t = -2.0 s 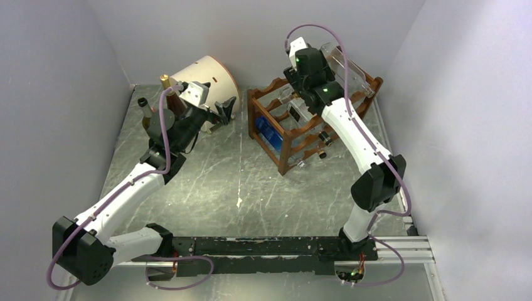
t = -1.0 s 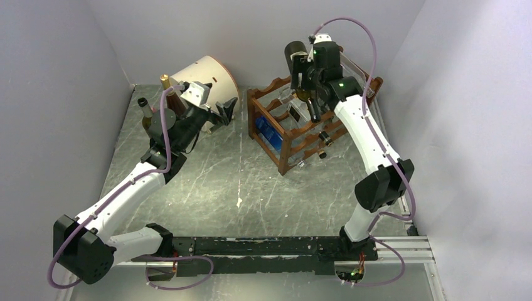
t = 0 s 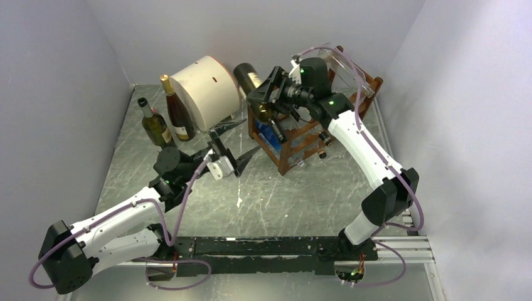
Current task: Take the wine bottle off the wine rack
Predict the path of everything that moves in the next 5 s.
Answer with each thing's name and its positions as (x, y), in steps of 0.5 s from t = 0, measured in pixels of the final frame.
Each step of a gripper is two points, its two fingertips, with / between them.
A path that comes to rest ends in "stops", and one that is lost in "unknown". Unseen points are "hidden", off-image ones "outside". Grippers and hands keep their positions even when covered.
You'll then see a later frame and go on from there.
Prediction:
dark wine bottle with cream label: (257, 97) (239, 110) (229, 118) (225, 129) (225, 133) (222, 137) (208, 131) (192, 127) (194, 127) stops
robot's left gripper: (247, 120)/(261, 145) (250, 126)/(259, 146) (250, 132)/(256, 146) (253, 141)/(255, 147) (252, 140)/(254, 146) (242, 122)/(247, 129) (205, 95)/(214, 97) (185, 94)/(193, 95) (190, 97)/(198, 99) (194, 102)/(201, 104) (183, 91)/(205, 96)
robot's right gripper: (250, 96)/(265, 105) (232, 109)/(245, 118) (223, 116)/(236, 126) (220, 126)/(232, 137) (226, 119)/(242, 131) (251, 92)/(269, 101) (278, 79)/(298, 85) (278, 85)/(300, 91) (280, 87)/(301, 92) (281, 88)/(303, 92) (285, 92)/(307, 95)

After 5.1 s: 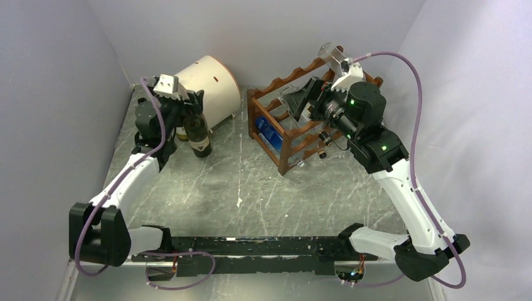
robot's left gripper: (178, 85)/(203, 91) (190, 79)/(219, 92) (220, 90)/(244, 108) (223, 93)/(246, 111) (224, 93)/(247, 112) (221, 94)/(245, 112) stops
robot's right gripper: (286, 95)/(310, 97) (294, 104)/(322, 102) (314, 83)/(341, 74) (333, 66)/(354, 52) (335, 76)/(354, 60) (339, 79)/(357, 63) (342, 81)/(358, 66) (346, 77)/(358, 67) (344, 77)/(356, 67) (341, 73)/(354, 63) (336, 65)/(351, 58)

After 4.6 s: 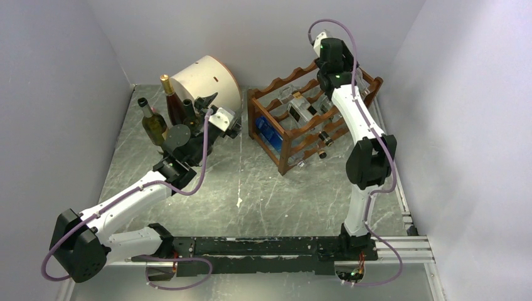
tall clear glass bottle: (345, 65) hidden hidden (302, 67) (272, 84) (253, 103) (241, 120) (232, 130) (234, 138) (234, 141) (234, 144)
robot's left gripper: (219, 93)/(243, 111) (219, 94)/(243, 111) (220, 94)/(244, 111) (228, 96)/(250, 117) (248, 120)/(261, 147) (250, 133)/(261, 157) (250, 137)/(258, 158) (253, 148)/(258, 158) (252, 142)/(257, 151) (237, 116)/(245, 123) (237, 108)/(246, 113)
robot's right gripper: (341, 71)/(355, 61) (335, 64)/(350, 58) (329, 56)/(346, 52) (303, 69)/(318, 70) (265, 83)/(273, 90) (240, 107)/(245, 118) (232, 126)/(236, 137) (225, 135)/(230, 146) (232, 133)/(241, 147) (244, 116)/(259, 127) (280, 101)/(302, 102)

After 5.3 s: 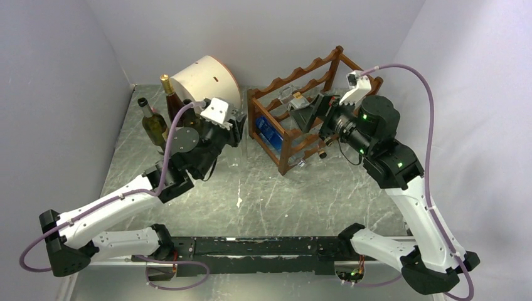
tall clear glass bottle: (234, 146) (206, 156) (181, 159) (173, 147) stops
clear bottle with black and gold label: (304, 114) (304, 114) (304, 114) (304, 114) (304, 114) (304, 114) (304, 114) (304, 114) (303, 112) (298, 105) (294, 100)
blue bottle: (274, 137) (274, 137) (274, 137) (274, 137) (274, 137) (274, 137) (274, 137) (274, 137) (272, 136) (269, 129) (267, 121)
robot's left gripper: (237, 109)/(246, 113) (200, 133)/(210, 135) (161, 136)/(171, 134) (156, 125)/(164, 124) (166, 120)/(175, 121) (156, 119)/(181, 120) (146, 117)/(173, 114) (157, 94)/(184, 97) (177, 72)/(200, 82) (182, 80)/(206, 92) (179, 80)/(204, 91)
robot's right gripper: (292, 111)/(316, 111) (302, 132)/(327, 127) (292, 140)/(315, 134) (288, 143)/(310, 137) (285, 145)/(307, 139) (287, 154)/(309, 149) (280, 158)/(301, 155) (274, 154)/(294, 155) (269, 152)/(289, 155) (261, 145)/(280, 148) (252, 138)/(272, 141)

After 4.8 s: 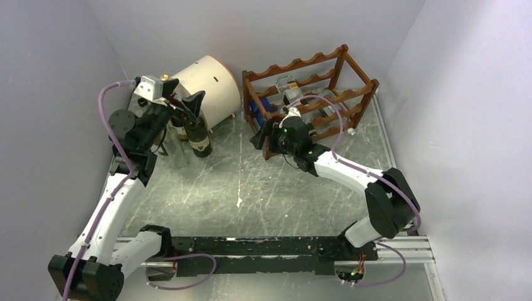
clear bottle with black and gold label: (294, 100) (294, 100) (294, 100) (294, 100) (294, 100) (294, 100) (295, 100) (295, 101) (297, 105) (297, 110) (302, 115)
robot's right gripper: (252, 139)/(272, 142) (265, 134)/(287, 135) (306, 140)/(328, 144) (306, 135)/(319, 143) (302, 131)/(309, 137) (302, 129)/(308, 134) (302, 126)/(307, 131) (303, 127)/(306, 130) (309, 132)/(311, 134) (311, 132)/(313, 134) (313, 137)/(315, 139)

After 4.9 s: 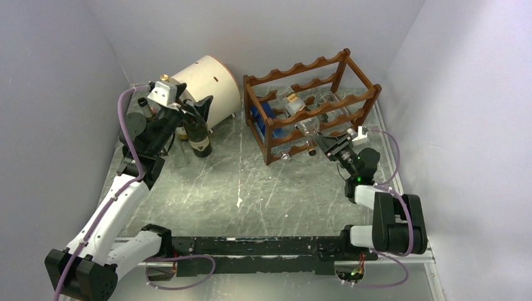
clear bottle with black and gold label: (301, 114) (307, 121) (311, 127) (313, 131) (315, 135) (316, 140) (310, 155) (303, 170) (302, 188) (295, 182) (288, 178)
robot's left gripper: (187, 84)/(212, 96) (188, 85)/(212, 96) (190, 86)/(214, 97) (193, 87)/(217, 98) (200, 88)/(223, 101) (205, 90)/(228, 104) (206, 90)/(229, 104) (207, 91)/(230, 105) (210, 92)/(232, 107) (256, 109)/(269, 131) (272, 162)/(286, 180)
robot's right gripper: (313, 136)/(315, 138) (317, 144)/(319, 146) (317, 150)/(318, 153) (318, 154)/(319, 158) (322, 156)/(324, 160) (326, 161)/(328, 165) (329, 165)/(333, 170) (331, 175)/(335, 180) (329, 181)/(334, 184) (322, 169)/(327, 171) (315, 163)/(320, 164)

